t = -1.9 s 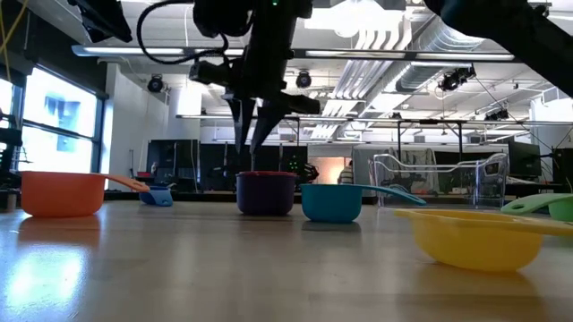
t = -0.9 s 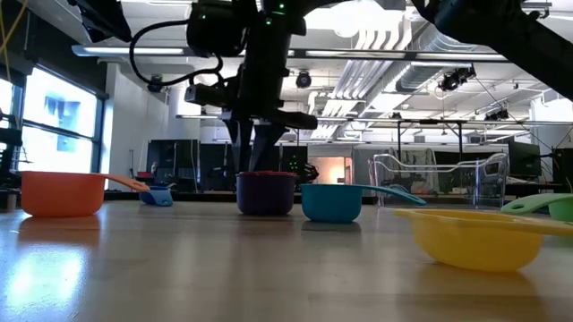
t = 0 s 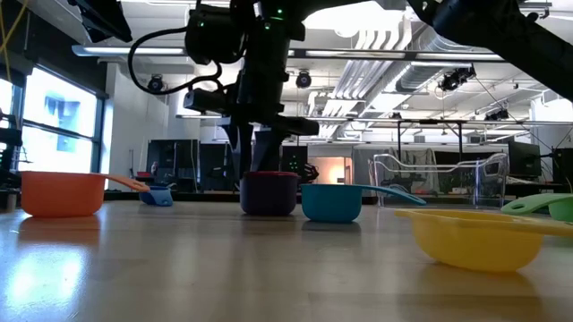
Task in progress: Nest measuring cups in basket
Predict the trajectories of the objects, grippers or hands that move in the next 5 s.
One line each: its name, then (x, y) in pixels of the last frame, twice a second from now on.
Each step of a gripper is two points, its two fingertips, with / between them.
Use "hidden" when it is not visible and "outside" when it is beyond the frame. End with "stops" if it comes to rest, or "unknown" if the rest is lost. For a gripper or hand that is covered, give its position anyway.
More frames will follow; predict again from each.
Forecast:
robot's right gripper: (241, 177)/(252, 178) (241, 175)/(252, 176) (250, 167)/(252, 167) (244, 165)/(253, 167) (244, 167)/(251, 168) (243, 171)/(249, 172) (246, 171)/(247, 171) (248, 170)/(248, 170) (250, 154)/(250, 154) (249, 145)/(249, 145) (244, 144)/(246, 145)

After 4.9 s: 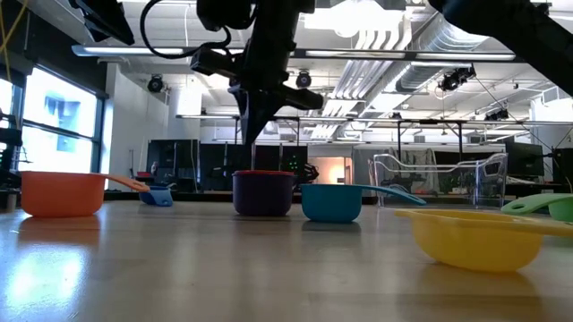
robot's right gripper: (247, 144)/(247, 144) (233, 153)/(243, 155) (240, 169)/(249, 171) (242, 176)/(251, 177) (243, 176)/(244, 177) (236, 175)/(241, 176) (231, 173)/(238, 175) (234, 166)/(238, 168) (232, 165)/(240, 167) (233, 173)/(240, 174) (236, 173)/(236, 173)

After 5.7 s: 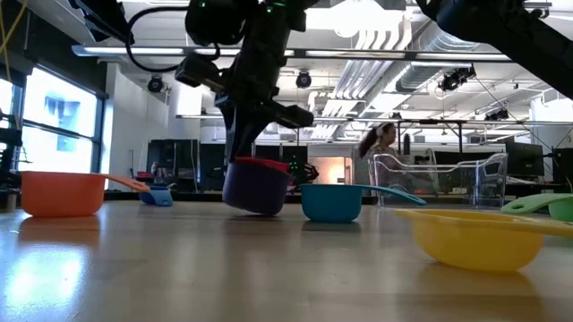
red measuring cup: (260, 176) (263, 174) (268, 172) (267, 161) (264, 150) (261, 139) (273, 132) (276, 155) (289, 184) (292, 190) (292, 191)
robot's right gripper: (233, 160)/(233, 160) (241, 160)/(241, 160) (244, 158)/(244, 158) (244, 150)/(245, 150) (248, 139)/(248, 139) (247, 129)/(247, 129) (261, 113)/(261, 113) (272, 144)/(272, 144) (284, 171)/(284, 171) (286, 175)/(286, 175) (286, 175)/(286, 175)

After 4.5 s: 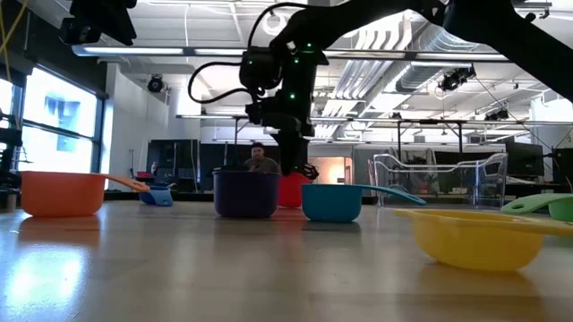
orange measuring cup: (68, 192) (68, 192) (68, 192) (68, 192) (68, 192) (68, 192) (68, 192) (73, 192) (92, 187) (120, 165) (154, 114)
robot's left gripper: (132, 45)/(134, 41) (132, 45)/(134, 41) (129, 44)/(131, 39) (127, 46)/(129, 34) (94, 93)/(100, 85) (75, 137)/(78, 132) (76, 163)/(79, 159) (73, 180)/(76, 179) (86, 184)/(87, 183) (101, 163)/(101, 163) (145, 115)/(145, 115)
robot's right gripper: (286, 175)/(286, 175) (286, 175)/(286, 175) (286, 175)/(288, 175) (296, 175)/(299, 175) (274, 126)/(278, 128) (287, 119)/(289, 121) (288, 120)/(290, 121) (288, 120)/(290, 121) (291, 120)/(293, 122) (289, 95)/(291, 97) (281, 58)/(285, 62)

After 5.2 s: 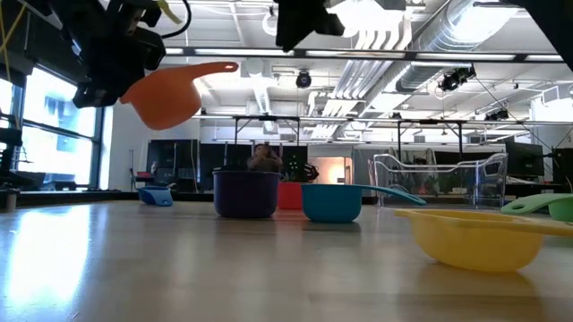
orange measuring cup: (167, 94) (167, 93) (167, 93) (167, 93) (178, 90) (196, 84) (205, 81) (205, 81) (206, 81) (209, 81) (213, 86)
robot's left gripper: (149, 109)/(149, 109) (150, 109)/(150, 109) (149, 109)/(149, 109) (150, 109)/(150, 109) (156, 110)/(156, 109) (174, 104)/(174, 104) (186, 93)/(186, 93) stops
robot's right gripper: (280, 46)/(285, 50) (312, 30)/(319, 34) (332, 72)/(339, 73) (328, 96)/(335, 99) (275, 61)/(280, 69) (272, 61)/(277, 69) (260, 48)/(264, 56) (255, 39)/(262, 54) (246, 41)/(254, 58) (226, 47)/(235, 63) (231, 54)/(232, 55)

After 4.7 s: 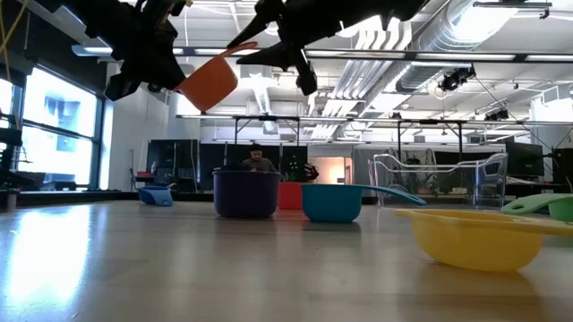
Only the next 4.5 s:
orange measuring cup: (210, 81) (215, 88) (219, 95) (226, 100) (242, 97) (258, 93) (266, 103) (252, 119) (246, 123) (247, 140)
robot's left gripper: (190, 92)/(190, 92) (190, 92)/(191, 91) (186, 93)/(189, 87) (184, 90)/(188, 79) (180, 88)/(182, 77) (184, 88)/(187, 77) stops
robot's right gripper: (229, 51)/(235, 62) (232, 55)/(232, 55) (230, 55)/(230, 55) (236, 70)/(236, 70) (240, 69)/(240, 69) (264, 66)/(264, 66) (268, 78)/(268, 78) (257, 92)/(257, 92) (243, 92)/(243, 92) (248, 113)/(248, 113)

